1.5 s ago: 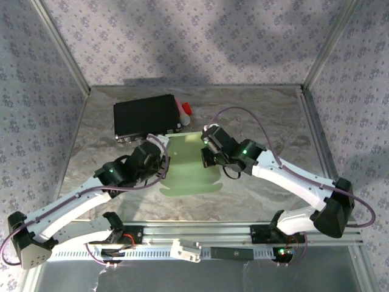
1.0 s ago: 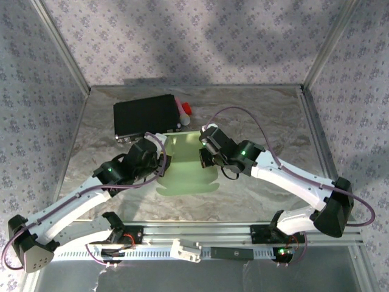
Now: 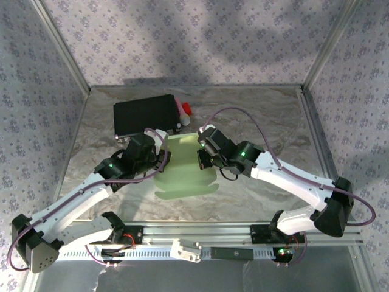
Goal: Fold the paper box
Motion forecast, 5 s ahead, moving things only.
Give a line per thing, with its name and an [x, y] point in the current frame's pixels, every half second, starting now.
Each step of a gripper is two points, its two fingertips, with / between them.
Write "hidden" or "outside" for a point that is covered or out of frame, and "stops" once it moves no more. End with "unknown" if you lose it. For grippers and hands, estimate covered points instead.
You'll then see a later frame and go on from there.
light green paper box: [185, 167] [184, 167] [182, 166] [182, 165] [182, 165] [182, 165] [181, 164] [178, 163] [176, 162] stops
robot's left gripper: [164, 151]/[169, 153] [163, 149]/[172, 153] [158, 146]/[172, 151] [157, 145]/[172, 151] [149, 141]/[162, 144] [155, 148]/[161, 150] [160, 146]/[163, 147] [160, 143]/[164, 144] stops

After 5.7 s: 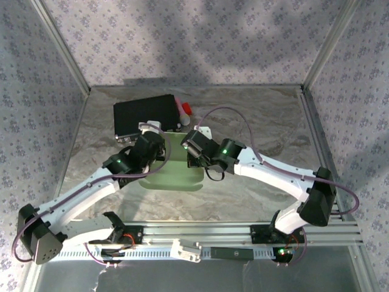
robot's left gripper: [155, 140]/[160, 140] [158, 141]/[158, 141] [158, 140]/[159, 141] [157, 141]/[167, 143] [153, 143]/[168, 147] [149, 152]/[156, 153] [154, 153]/[156, 154] [154, 153]/[159, 154] [155, 150]/[156, 150] [153, 149]/[155, 149] [151, 147]/[160, 149]

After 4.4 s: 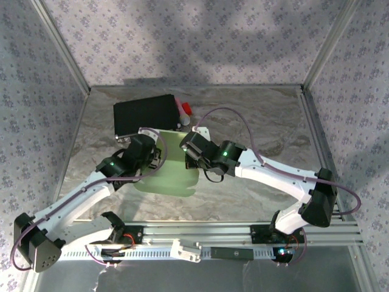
light green paper box: [171, 164] [172, 164] [173, 164] [174, 164] [174, 165] [177, 165] [178, 164] [179, 162] stops
robot's left gripper: [154, 149]/[155, 149] [152, 147]/[159, 149] [152, 147]/[163, 150] [148, 149]/[156, 152] [146, 149]/[149, 150] [147, 151]/[152, 152] [151, 155]/[155, 156] [153, 153]/[157, 155] [155, 154]/[158, 155] [158, 154]/[159, 154] [160, 151]/[160, 151]
robot's right gripper: [192, 156]/[193, 156] [193, 155]/[193, 155] [192, 155]/[192, 155] [194, 154]/[195, 154] [194, 155]/[194, 154] [195, 155]/[195, 155] [199, 152]/[200, 152] stops

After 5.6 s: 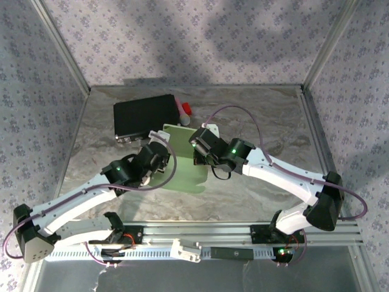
robot's left gripper: [161, 148]/[161, 148] [160, 148]/[164, 150] [158, 147]/[163, 149] [158, 146]/[159, 147] [157, 145]/[159, 146] [158, 144]/[159, 144] [158, 144]/[159, 144] [154, 144]/[160, 146] [150, 146]/[161, 150] [150, 144]/[163, 149] [149, 149]/[160, 153]

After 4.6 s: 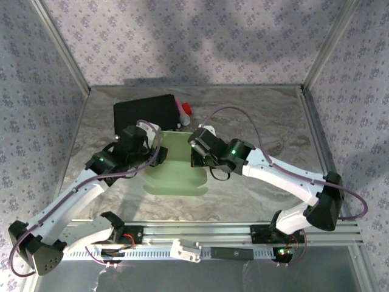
robot's left gripper: [151, 145]/[164, 149] [150, 150]/[159, 154] [156, 148]/[161, 150] [160, 145]/[161, 145] [160, 146]/[168, 149] [156, 145]/[169, 149] [150, 149]/[158, 151] [154, 150]/[158, 152] [157, 151]/[157, 151] [160, 151]/[160, 151] [161, 147]/[161, 147]

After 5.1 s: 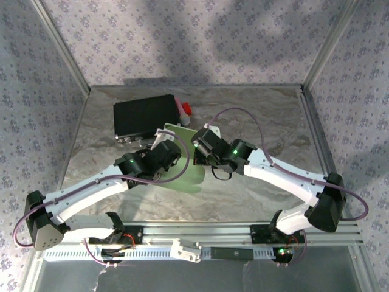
robot's left gripper: [160, 147]/[160, 147] [161, 144]/[161, 144] [163, 146]/[163, 146] [157, 141]/[163, 142] [155, 139]/[160, 140] [156, 140]/[158, 140] [159, 141]/[159, 141] [163, 142]/[163, 142] [154, 138]/[161, 139] [154, 136]/[164, 140] [153, 137]/[159, 139]

